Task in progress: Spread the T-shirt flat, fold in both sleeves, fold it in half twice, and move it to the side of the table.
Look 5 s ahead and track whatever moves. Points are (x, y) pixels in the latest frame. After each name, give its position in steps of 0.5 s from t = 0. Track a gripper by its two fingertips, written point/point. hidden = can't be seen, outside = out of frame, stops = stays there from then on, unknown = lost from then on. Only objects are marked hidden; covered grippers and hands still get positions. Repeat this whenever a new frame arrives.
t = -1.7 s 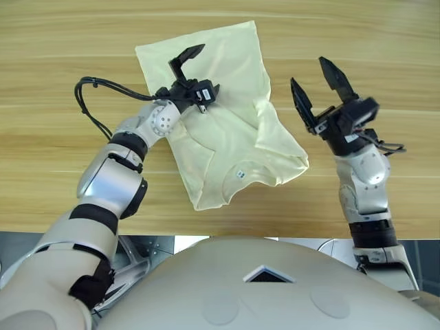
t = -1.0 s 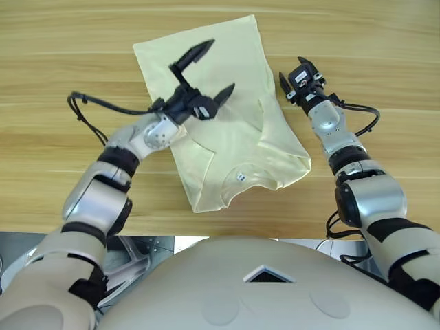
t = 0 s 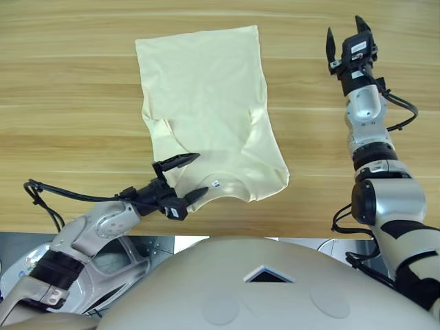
pale yellow T-shirt: (210, 115) (207, 122) (205, 129) (205, 129) (205, 129) (205, 129) (205, 129) (205, 129) (207, 131) (208, 134) (204, 135)
left gripper: (200, 154)/(208, 188) (194, 130)/(214, 171) (188, 106)/(221, 155) (169, 104)/(202, 141) (151, 102)/(184, 127) (124, 105)/(157, 121) (97, 127)/(129, 146) (138, 152)/(149, 172) (143, 162)/(149, 182) (164, 177)/(166, 197) (145, 173)/(148, 193)
right gripper: (329, 27)/(356, 16) (288, 69)/(308, 54) (247, 111)/(260, 93) (265, 96)/(288, 73) (282, 82)/(317, 54) (297, 99)/(330, 69) (303, 145)/(318, 123) (300, 173)/(308, 156) (296, 186)/(301, 168) (292, 194)/(295, 174) (289, 191)/(292, 172)

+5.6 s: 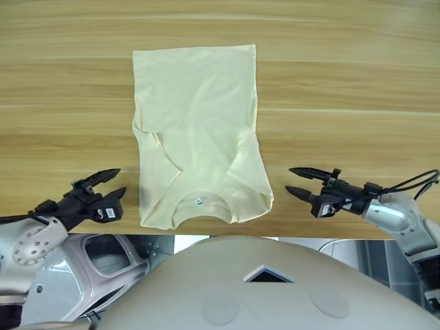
pale yellow T-shirt: (199, 135) (200, 136) (201, 136) (203, 136) (203, 136) (203, 137) (208, 134) (212, 131) (215, 129) (219, 136) (216, 118)
left gripper: (121, 169)/(126, 187) (139, 179)/(142, 198) (153, 191)/(152, 211) (166, 203)/(162, 223) (168, 211)/(165, 224) (171, 214)/(169, 219) (172, 208)/(169, 213) (173, 202)/(170, 207) (182, 202)/(179, 207) (179, 198)/(177, 204) (164, 144)/(166, 150)
right gripper: (285, 186)/(289, 169) (285, 193)/(286, 175) (283, 199)/(282, 181) (281, 205)/(279, 188) (278, 205)/(274, 187) (274, 202)/(266, 183) (276, 200)/(269, 188) (278, 197)/(273, 191) (283, 190)/(277, 183) (290, 188)/(285, 180) (283, 143)/(281, 134)

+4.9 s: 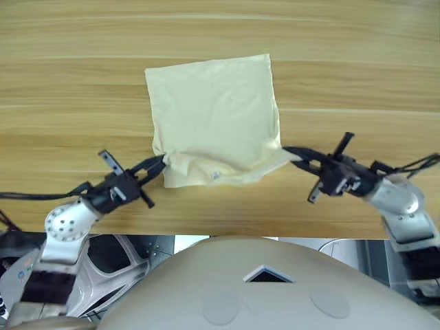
pale yellow T-shirt: (216, 122) (216, 109) (215, 95) (214, 90) (202, 86) (203, 100) (229, 127) (230, 127) (225, 118) (210, 105) (203, 101)
left gripper: (166, 155)/(167, 162) (159, 112)/(162, 116) (152, 68)/(158, 71) (95, 26)/(126, 29) (101, 18)/(132, 32) (181, 66)/(193, 90) (162, 86)/(194, 97) (81, 48)/(123, 48) (70, 48)/(111, 47) (83, 46)/(122, 55) (133, 50)/(161, 70)
right gripper: (285, 157)/(282, 148) (277, 103)/(278, 94) (270, 49)/(274, 41) (277, 32)/(293, 23) (281, 38)/(306, 28) (278, 58)/(303, 46) (287, 86)/(310, 71) (306, 145)/(323, 128) (286, 108)/(295, 85) (303, 71)/(321, 54) (312, 62)/(335, 52)

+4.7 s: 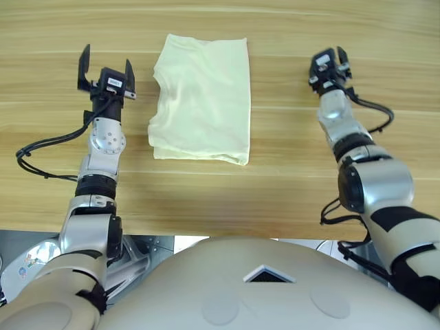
pale yellow T-shirt: (203, 100) (203, 102) (218, 121) (240, 126) (244, 125) (244, 124) (244, 124) (244, 124) (244, 124) (243, 125) (234, 137)
left gripper: (89, 44)/(127, 58) (162, 53)/(183, 77) (226, 79)/(234, 108) (243, 84)/(255, 110) (219, 42)/(250, 67) (203, 72)/(227, 95) (192, 121)/(201, 143) (191, 155)/(190, 174) (207, 164)/(203, 178) (211, 169)/(206, 177) (205, 171)/(200, 179)
right gripper: (315, 58)/(338, 46) (310, 65)/(334, 56) (305, 71)/(329, 61) (307, 72)/(331, 62) (318, 71)/(343, 63) (311, 108)/(327, 96) (299, 154)/(305, 138) (291, 182)/(289, 165) (288, 183)/(283, 170) (284, 184)/(278, 175) (283, 185)/(277, 175)

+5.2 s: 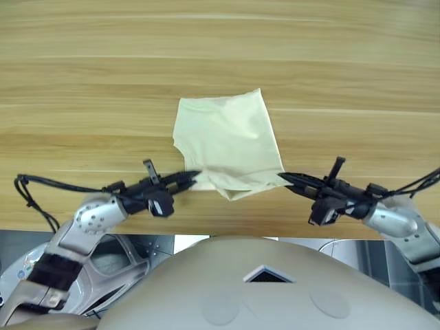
pale yellow T-shirt: (228, 144) (220, 113) (218, 102) (218, 96) (226, 91) (234, 87) (241, 84) (270, 87) (389, 104) (408, 115) (406, 118)
left gripper: (202, 171)/(197, 181) (179, 93)/(182, 101) (135, 73)/(152, 76) (85, 67)/(119, 65) (102, 65)/(137, 68) (119, 64)/(155, 71) (126, 66)/(163, 71) (99, 78)/(134, 68) (76, 93)/(111, 81) (51, 109)/(87, 94) (78, 82)/(116, 74)
right gripper: (284, 185)/(278, 174) (259, 95)/(258, 85) (260, 72)/(273, 57) (269, 67)/(297, 45) (275, 63)/(305, 46) (281, 60)/(313, 47) (271, 58)/(303, 47) (243, 69)/(266, 50) (370, 89)/(382, 74) outside (219, 76)/(245, 57)

